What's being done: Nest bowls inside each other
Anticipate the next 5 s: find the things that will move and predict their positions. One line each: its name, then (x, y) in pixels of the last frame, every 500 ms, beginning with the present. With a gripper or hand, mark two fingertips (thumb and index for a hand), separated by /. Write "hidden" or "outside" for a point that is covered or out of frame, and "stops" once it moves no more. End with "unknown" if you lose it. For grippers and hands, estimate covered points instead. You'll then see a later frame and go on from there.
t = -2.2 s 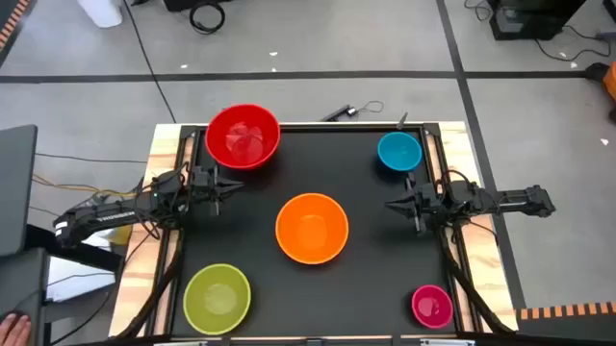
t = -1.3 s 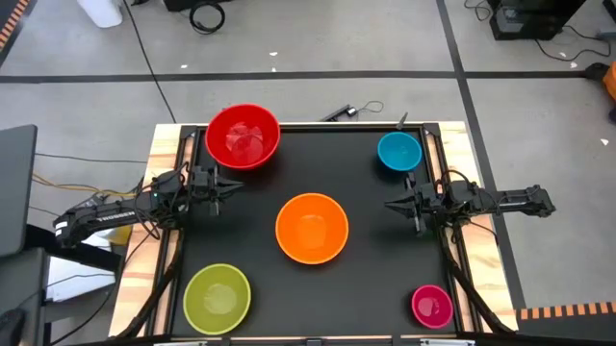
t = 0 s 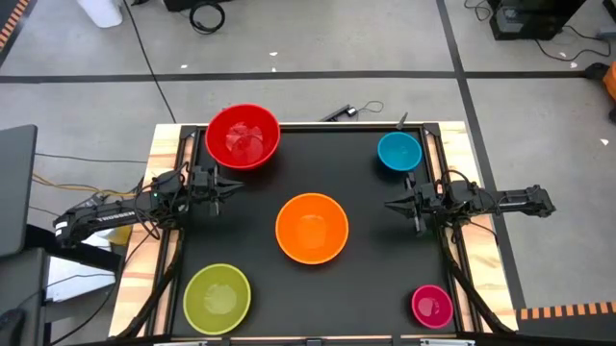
orange bowl: (312, 229) (312, 229) (312, 229) (312, 229) (312, 229) (316, 228) (316, 218) (291, 176) (266, 133) (252, 113) (254, 125)
left gripper: (244, 183)/(244, 185) (236, 170)/(236, 173) (228, 158)/(229, 160) (226, 152)/(228, 154) (232, 155)/(233, 157) stops
right gripper: (385, 206)/(385, 203) (373, 182)/(374, 179) (361, 158)/(363, 155) (346, 155)/(346, 150) (327, 184)/(322, 175) (315, 198)/(311, 189) (308, 192)/(306, 188) (293, 153)/(291, 149) (278, 114)/(276, 109) (266, 94)/(266, 88) (261, 103)/(263, 96)

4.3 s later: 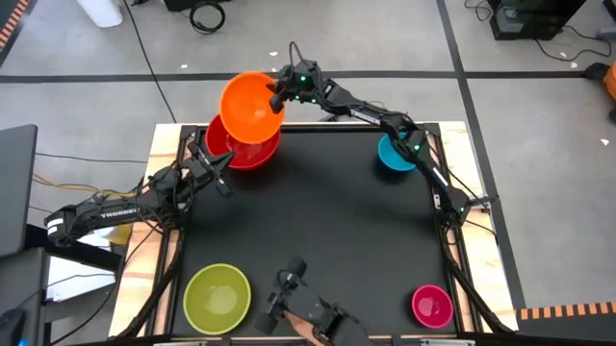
red bowl: (243, 137) (249, 138) (255, 138) (258, 137) (256, 138) (247, 143) (234, 150) (225, 154) stops
orange bowl: (251, 108) (253, 120) (255, 132) (261, 135) (259, 138) (250, 143) (235, 151) (225, 156) stops
left gripper: (233, 151)/(235, 153) (233, 150)/(235, 152) (233, 150)/(235, 152) (233, 150)/(235, 152) (233, 150)/(235, 152) (233, 156)/(235, 158) (241, 190)/(242, 193) (241, 231)/(238, 235) (234, 262)/(227, 267) (234, 260)/(223, 267) (234, 258)/(219, 267)
right gripper: (269, 90)/(268, 86) (263, 100)/(264, 93) (258, 109)/(260, 100) (261, 108)/(266, 97) (280, 121)/(282, 110) (281, 137)/(283, 125) (277, 153)/(276, 140) (285, 168)/(283, 154) (296, 189)/(292, 175) (280, 226)/(275, 213) (264, 262)/(258, 250)
hand on the right: (286, 314)/(299, 300) (282, 323)/(296, 307) (279, 332)/(293, 313) (285, 327)/(300, 308) (305, 307)/(322, 289) (300, 321)/(316, 306) outside outside outside outside outside

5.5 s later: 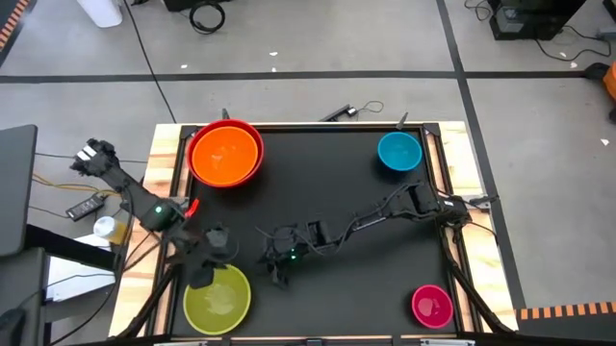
green bowl: (217, 299) (217, 299) (217, 299) (217, 299) (224, 294) (240, 283) (257, 272) (261, 244) (247, 190) (234, 136) (230, 124)
left gripper: (227, 266)/(209, 275) (218, 267)/(197, 277) (219, 270)/(201, 279) (220, 271)/(205, 280) (222, 271)/(208, 280) (227, 269)/(212, 279) (231, 267)/(216, 278) (235, 263)/(220, 275) (237, 254)/(224, 267) (239, 245)/(228, 259) (241, 236)/(231, 251)
right gripper: (265, 274)/(258, 260) (256, 265)/(246, 251) (245, 273)/(239, 259) (238, 278)/(235, 267) (242, 273)/(240, 267) (252, 260)/(249, 255) (261, 248)/(258, 243) (265, 221)/(262, 216) (259, 172)/(257, 167) (254, 122)/(253, 118) (256, 109)/(256, 103)

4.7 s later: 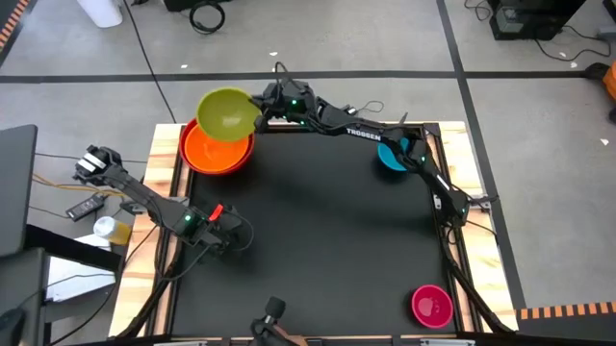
red bowl: (217, 143) (224, 144) (231, 145) stops
orange bowl: (217, 145) (225, 145) (234, 145) stops
green bowl: (228, 114) (231, 130) (235, 146) stops
blue bowl: (399, 152) (399, 152) (399, 152) (399, 152) (399, 152) (399, 152) (394, 151) (328, 150) (284, 144) (289, 152) (290, 140)
left gripper: (240, 241)/(229, 256) (242, 232)/(233, 247) (244, 223)/(237, 239) (251, 212)/(247, 230) (266, 199)/(264, 217) (269, 191)/(268, 210) (267, 186)/(267, 205) (255, 179)/(256, 197) (239, 173)/(242, 190) (222, 170)/(227, 183) (222, 171)/(228, 184)
right gripper: (252, 103)/(251, 98) (258, 113)/(259, 106) (264, 124)/(267, 113) (310, 126)/(310, 113) (347, 146)/(344, 134) (376, 164)/(372, 151) (373, 161)/(371, 154) (330, 152)/(328, 147) (282, 144)/(280, 139) (265, 144)/(261, 137) (289, 140)/(288, 133)
hand on the right: (269, 341)/(276, 327) (277, 340)/(286, 325) (286, 339)/(296, 323) (344, 344)/(359, 333) outside outside outside outside outside outside (318, 343)/(331, 330)

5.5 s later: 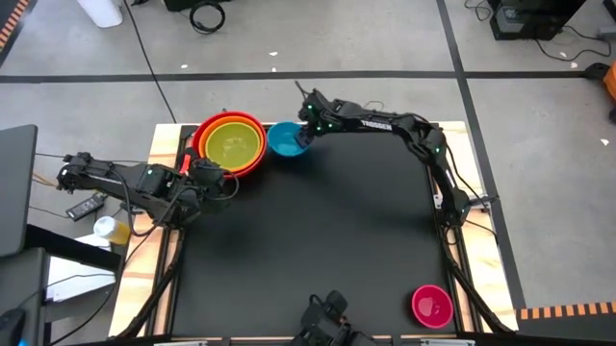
blue bowl: (288, 139) (287, 144) (280, 142) (262, 134) (244, 143) (234, 146) stops
left gripper: (222, 171)/(228, 184) (222, 171)/(228, 184) (222, 171)/(228, 184) (222, 171)/(228, 184) (222, 171)/(228, 184) (222, 171)/(228, 184) (222, 171)/(228, 184) (232, 182)/(234, 197) (256, 188)/(255, 204) (288, 194)/(287, 209) (318, 214)/(314, 226)
right gripper: (295, 138)/(295, 133) (293, 142)/(293, 136) (287, 138)/(287, 133) (272, 125)/(271, 120) (253, 131)/(252, 126) (247, 133)/(247, 127) (247, 136)/(253, 124) (282, 146)/(281, 132) (333, 173)/(331, 160) (381, 218)/(375, 206) (410, 272)/(398, 264)

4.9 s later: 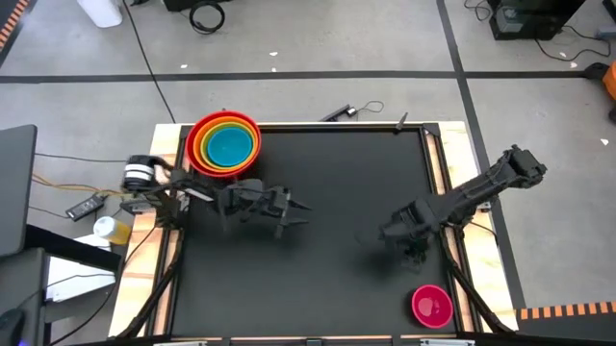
small pink bowl: (432, 307) (432, 307) (431, 306) (426, 304) (381, 276) (321, 211) (280, 170) (251, 151) (238, 144) (234, 145) (231, 145)
left gripper: (313, 210)/(309, 222) (334, 228)/(328, 241) (334, 234)/(328, 246) (332, 238)/(327, 250) (324, 234)/(320, 246) (296, 204)/(295, 217) (262, 182)/(263, 196) (242, 178)/(243, 191) (235, 177)/(237, 190) stops
right gripper: (405, 262)/(395, 255) (424, 300)/(411, 293) (425, 302)/(413, 297) (416, 299)/(409, 295) (381, 271)/(377, 267) (333, 206)/(332, 201) (293, 163)/(292, 158) (263, 143)/(263, 138) (256, 138)/(255, 131) (260, 143)/(259, 131) (269, 147)/(269, 134)

